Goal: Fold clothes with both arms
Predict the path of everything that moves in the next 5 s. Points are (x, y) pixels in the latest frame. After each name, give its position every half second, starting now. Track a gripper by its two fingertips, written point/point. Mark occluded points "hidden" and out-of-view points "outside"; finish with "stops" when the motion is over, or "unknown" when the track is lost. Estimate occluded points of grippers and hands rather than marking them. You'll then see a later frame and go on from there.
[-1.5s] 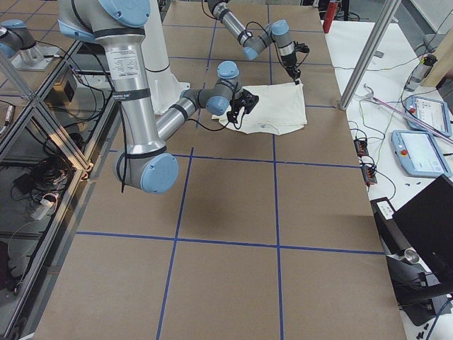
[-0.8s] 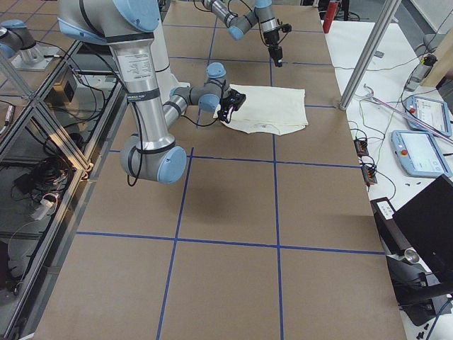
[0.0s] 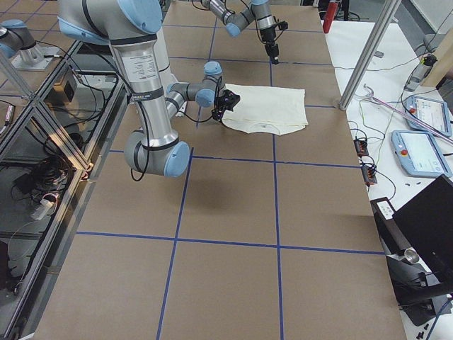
cream cloth garment: (264, 109) (264, 109) (264, 109) (264, 109) (262, 109) (262, 109) (261, 109) (260, 109) (255, 107) (250, 106) (247, 105)
robot's left gripper: (274, 64)/(277, 65) (274, 64)/(277, 65) (274, 64)/(277, 65) (271, 65)/(275, 66) (243, 72)/(247, 73) (223, 81)/(226, 83) (217, 85)/(221, 87) (215, 87)/(217, 89) (220, 85)/(221, 85) (214, 80)/(214, 80) (201, 65)/(201, 65)
robot's right gripper: (231, 112)/(221, 122) (227, 113)/(218, 122) (224, 118)/(221, 121) (224, 115)/(224, 115) (222, 113)/(221, 114) (220, 114)/(220, 114) (220, 113)/(220, 114) (220, 113)/(220, 114) (220, 113)/(220, 113) (218, 110)/(217, 110) (206, 98)/(205, 98)

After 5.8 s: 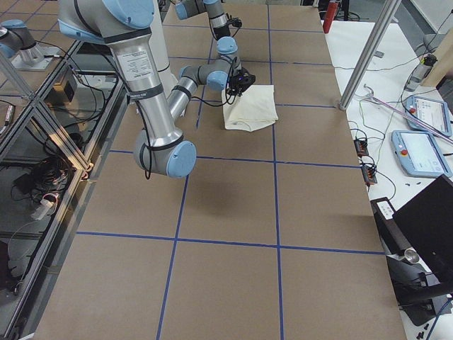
cream cloth garment: (249, 105) (253, 106) (256, 106) stops
robot's left gripper: (232, 63)/(232, 63) (256, 67)/(256, 67) (272, 74)/(272, 74) (280, 69)/(281, 70) (267, 78)/(267, 78) (254, 87)/(254, 87) (244, 89)/(244, 89) (237, 89)/(237, 89) (232, 87)/(232, 87) (226, 79)/(226, 79) (240, 76)/(240, 76)
robot's right gripper: (241, 96)/(240, 96) (259, 103)/(259, 103) (271, 113)/(271, 113) (273, 116)/(272, 116) (273, 116)/(273, 116) (274, 115)/(274, 115) (275, 114)/(275, 114) (275, 115)/(275, 115) (275, 117)/(275, 118) (279, 115)/(275, 119) (284, 108)/(274, 119)

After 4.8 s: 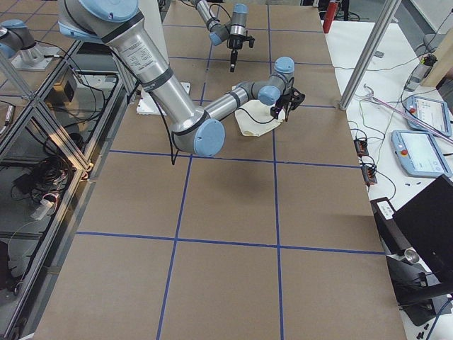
robot's left gripper: (232, 73)/(232, 73) (248, 81)/(248, 81) (248, 88)/(248, 88) (241, 92)/(241, 92) (236, 90)/(236, 90) (232, 79)/(232, 79) (246, 66)/(246, 66) (259, 43)/(259, 43) (264, 16)/(262, 19) (264, 5)/(260, 10) (262, 4)/(258, 10)
robot's right gripper: (285, 109)/(276, 119) (281, 111)/(271, 123) (280, 113)/(270, 125) (280, 114)/(270, 126) (279, 114)/(269, 126) (277, 117)/(267, 130) (275, 136)/(269, 152) (272, 173)/(273, 192) (265, 193)/(269, 215) (262, 197)/(265, 220) (263, 197)/(266, 221)

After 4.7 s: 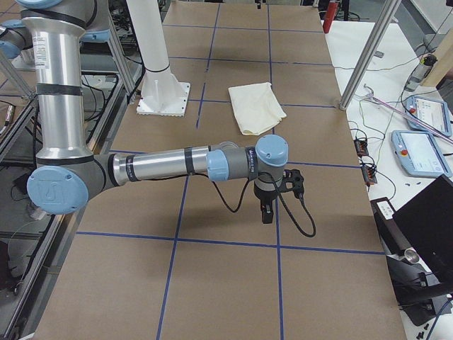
robot's left gripper: (264, 4)/(259, 10) (262, 4)/(258, 10) (262, 1)/(258, 7) outside/(258, 6) outside/(257, 2) outside/(255, 2) stops
robot's right gripper: (262, 197)/(265, 220) (262, 199)/(266, 222) (258, 211)/(263, 235) (259, 210)/(264, 235) (259, 208)/(261, 233) (257, 208)/(260, 231) (257, 207)/(260, 231) (257, 208)/(260, 232) (257, 207)/(260, 231) stops

